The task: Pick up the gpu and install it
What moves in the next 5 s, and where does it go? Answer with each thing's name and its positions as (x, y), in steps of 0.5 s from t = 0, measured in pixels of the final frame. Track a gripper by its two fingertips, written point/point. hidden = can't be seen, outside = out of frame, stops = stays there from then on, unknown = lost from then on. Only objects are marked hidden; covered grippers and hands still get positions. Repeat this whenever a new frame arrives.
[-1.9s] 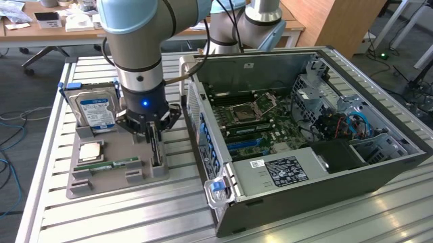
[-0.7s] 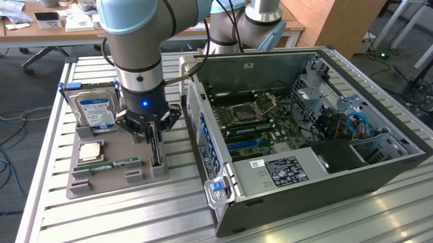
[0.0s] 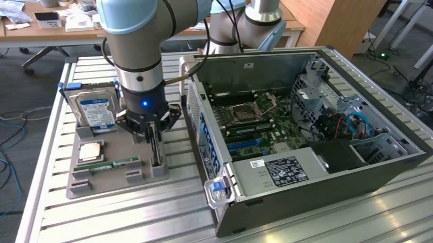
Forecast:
gripper: (160, 138)/(150, 140) (160, 138)/(150, 140) (159, 139)/(151, 140) (159, 139)/(152, 140) (159, 139)/(152, 140) (159, 139)/(152, 140) (158, 139)/(151, 140) (158, 139)/(151, 140) (158, 137)/(151, 139) (158, 134)/(151, 135) (157, 130)/(150, 131)

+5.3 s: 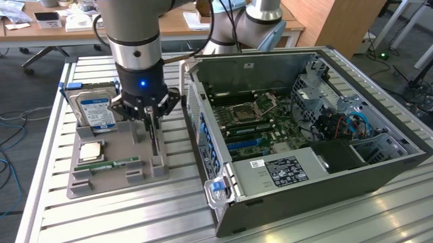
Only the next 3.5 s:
slim graphics card: (152, 130) (151, 124) (151, 119) (150, 114) (149, 109) (149, 105) (148, 100) (148, 97)
gripper: (157, 126)/(149, 128) (156, 120)/(148, 122) (155, 114)/(147, 116) (154, 109)/(146, 110) (154, 105)/(145, 106) (153, 100)/(144, 101) (152, 96)/(144, 97) (152, 92)/(143, 93)

